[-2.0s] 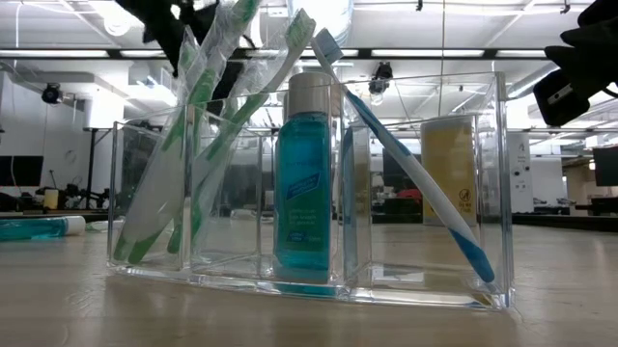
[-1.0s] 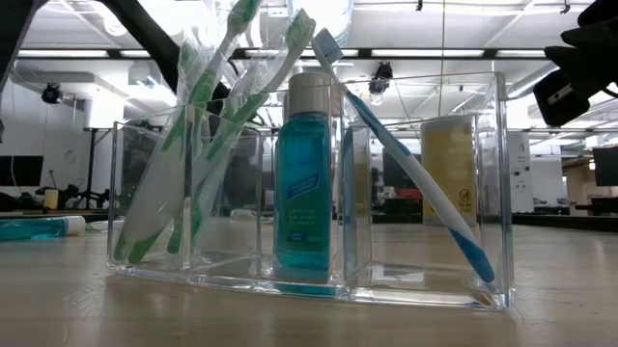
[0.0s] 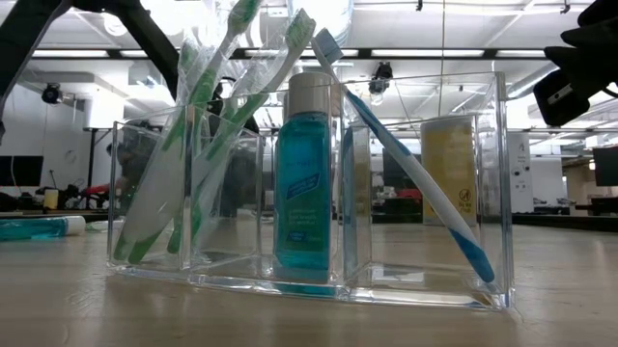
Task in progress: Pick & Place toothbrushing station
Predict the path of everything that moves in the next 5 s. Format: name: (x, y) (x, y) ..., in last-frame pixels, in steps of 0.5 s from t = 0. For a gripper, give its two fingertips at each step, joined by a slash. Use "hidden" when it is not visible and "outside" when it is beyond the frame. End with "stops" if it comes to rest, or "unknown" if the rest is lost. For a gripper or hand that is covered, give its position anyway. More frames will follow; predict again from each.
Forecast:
wrapped green toothbrush: hidden hidden hidden hidden hidden (232, 130) (241, 92) (242, 33) (230, 5) (202, 12) (174, 19)
robot's left gripper: (226, 209)/(230, 210) (231, 208)/(231, 208) (235, 181)/(235, 181) (239, 134)/(239, 134) (242, 123)/(242, 123) (237, 103)/(237, 103) (237, 55)/(237, 55) outside outside outside outside

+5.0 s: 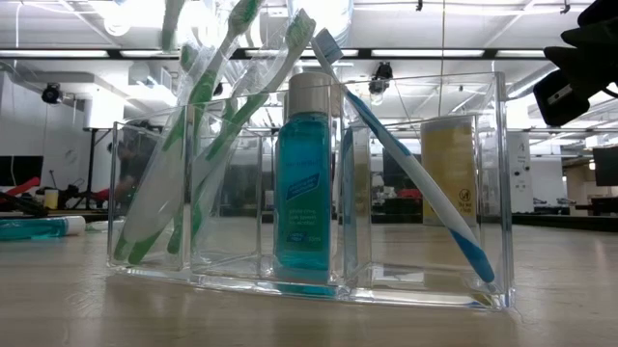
wrapped green toothbrush: (174, 19) (174, 52) (175, 85) (176, 110) stops
wrapped green toothbrush: (183, 125) (190, 128) (197, 130) (203, 132) stops
robot's left gripper: outside outside (218, 1)/(218, 1) (213, 5)/(213, 4) (214, 8)/outside outside (224, 14)/(234, 2) (206, 96)/(219, 92) (197, 135)/(208, 134) (197, 179)/(207, 181) (192, 195)/(202, 198)

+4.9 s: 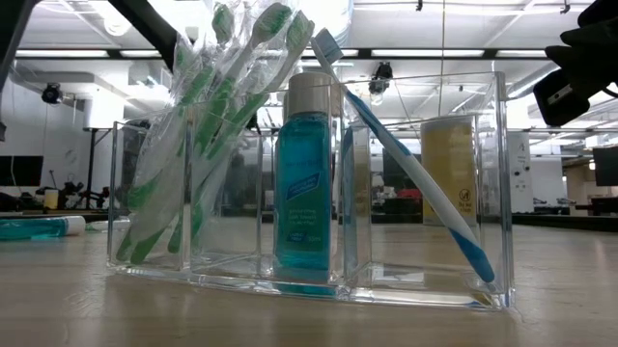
wrapped green toothbrush: (145, 226) (145, 226) hidden hidden hidden hidden (241, 53) hidden hidden (174, 10) (164, 31)
robot's left gripper: (191, 192)/(201, 195) (192, 203)/(201, 205) (189, 208)/(192, 209) (204, 198)/(204, 198) (237, 129)/(237, 129) (254, 14)/(254, 14) outside outside outside outside outside

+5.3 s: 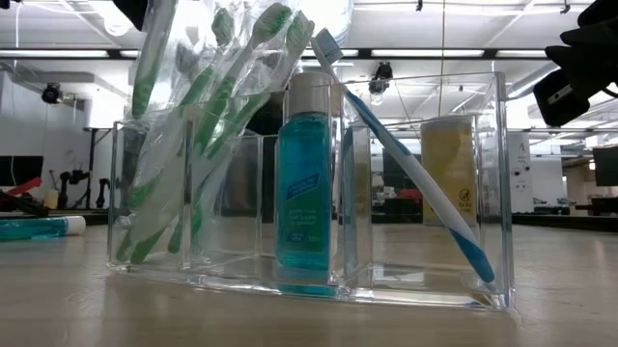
wrapped green toothbrush: (181, 111) (181, 111) (181, 111) (181, 111) (186, 119) (199, 132) stops
wrapped green toothbrush: (154, 50) (150, 30) (145, 60) (173, 42) (167, 84) (170, 115) (174, 119) (180, 114) (186, 109) stops
robot's left gripper: outside outside outside outside outside outside outside outside outside outside (216, 72)/(224, 66)

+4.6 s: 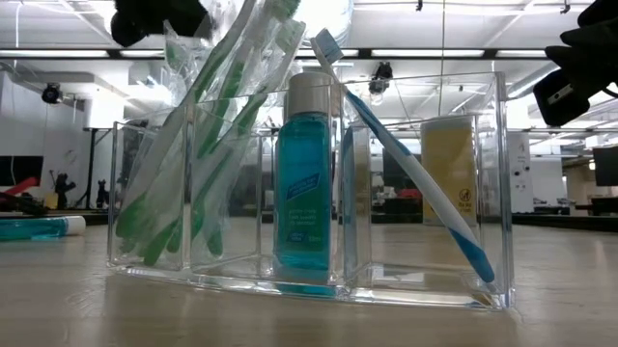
wrapped green toothbrush: hidden hidden hidden hidden hidden (153, 222) (153, 222) hidden hidden hidden (227, 24)
robot's left gripper: (214, 13)/(219, 3) (215, 87)/(223, 82) (194, 140)/(206, 137) (190, 170)/(206, 169) (191, 189)/(205, 189) (193, 206)/(207, 206) (195, 207)/(198, 207) (207, 182)/(207, 182) (237, 81)/(237, 81) outside outside

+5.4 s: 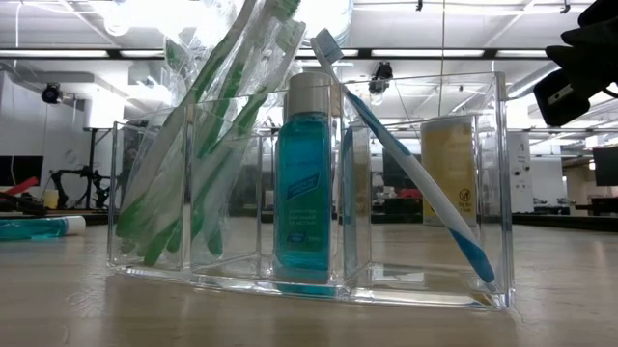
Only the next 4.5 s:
wrapped green toothbrush: (201, 133) (201, 133) (201, 133) (201, 133) (202, 134) (205, 136) (210, 140) (210, 143) (204, 145) (200, 146)
wrapped green toothbrush: (187, 108) (187, 108) (187, 108) (187, 108) (192, 110) (203, 115) (215, 118) (220, 122) (214, 126) (210, 127)
wrapped green toothbrush: hidden hidden hidden (187, 18) (185, 55) (188, 82) (195, 90) (197, 100) (193, 109) (189, 110)
wrapped green toothbrush: (212, 127) (212, 127) (212, 127) (212, 127) (212, 127) (216, 127) (226, 127) stops
wrapped green toothbrush: (231, 135) (231, 135) (231, 135) (231, 135) (231, 135) (231, 136) (233, 138) (231, 142) (224, 145) (219, 147)
wrapped green toothbrush: (197, 147) (197, 147) (197, 147) (197, 147) (196, 147) (194, 147) (191, 147) (184, 147) (173, 146) (168, 145)
clear acrylic organizer: (311, 193) (311, 193) (311, 193) (311, 193) (311, 193) (311, 193) (312, 192) (306, 193) (292, 196) (286, 197)
blue mouthwash bottle: hidden hidden hidden hidden hidden hidden hidden (296, 183) (286, 185) (282, 186)
blue and white toothbrush: (406, 158) (406, 158) (406, 158) (406, 158) (406, 158) (404, 158) (400, 158) (391, 160) (377, 163) (372, 164)

